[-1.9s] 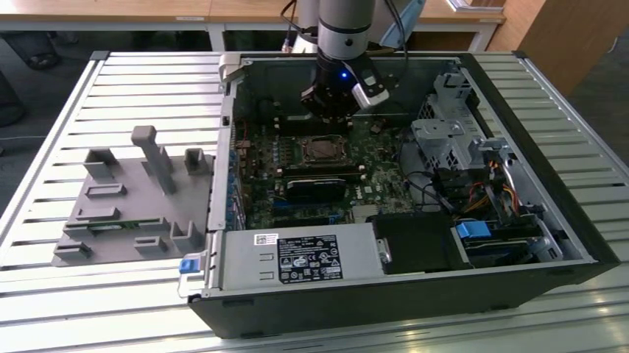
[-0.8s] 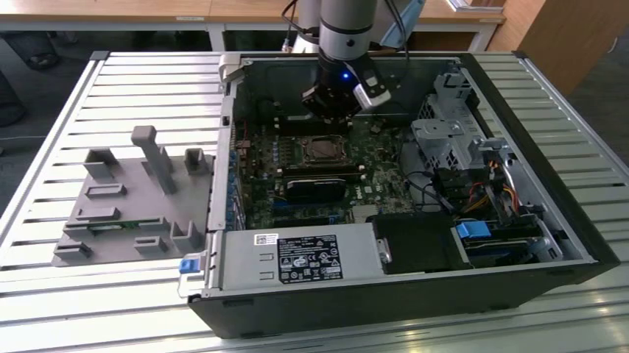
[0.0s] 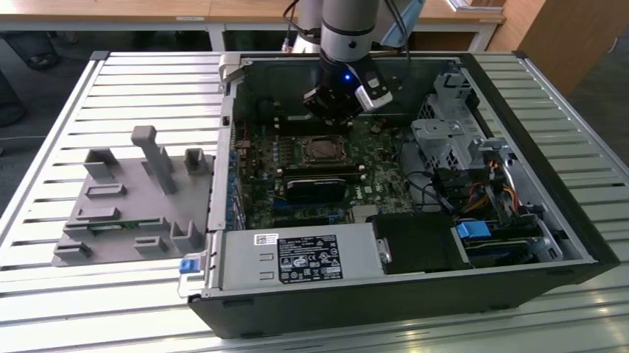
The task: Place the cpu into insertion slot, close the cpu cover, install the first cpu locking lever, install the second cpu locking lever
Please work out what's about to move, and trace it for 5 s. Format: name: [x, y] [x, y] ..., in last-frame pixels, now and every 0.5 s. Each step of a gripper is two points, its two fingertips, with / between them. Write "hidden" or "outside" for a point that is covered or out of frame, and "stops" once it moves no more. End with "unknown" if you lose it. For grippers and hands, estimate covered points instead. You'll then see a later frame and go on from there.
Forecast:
gripper: [337, 144]/[337, 144] [338, 146]/[338, 146] [339, 149]/[339, 149] [340, 152]/[339, 152] [340, 153]/[340, 153] [340, 149]/[340, 149] [341, 145]/[340, 145] [341, 147]/[341, 147] [342, 151]/[342, 151] [343, 155]/[343, 155] [343, 157]/[342, 157]

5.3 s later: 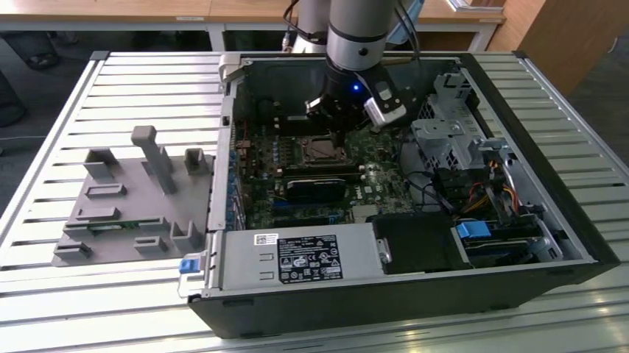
gripper: [343, 158]/[343, 158] [344, 161]/[343, 161] [344, 162]/[344, 162] [345, 165]/[344, 165] [342, 166]/[342, 166] [337, 168]/[337, 168] [329, 170]/[328, 170] [325, 171]/[324, 171] stops

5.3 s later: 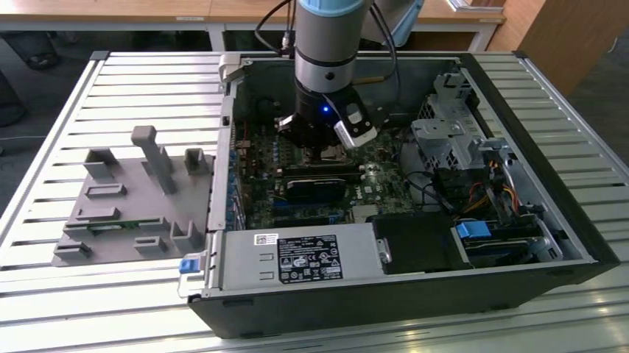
gripper: [321, 174]/[321, 174] [319, 174]/[319, 174] [317, 174]/[317, 174] [317, 175]/[316, 175] [316, 175]/[316, 175] [315, 176]/[315, 176] [315, 177]/[314, 177] [314, 177]/[314, 177] [314, 179]/[314, 179] stops

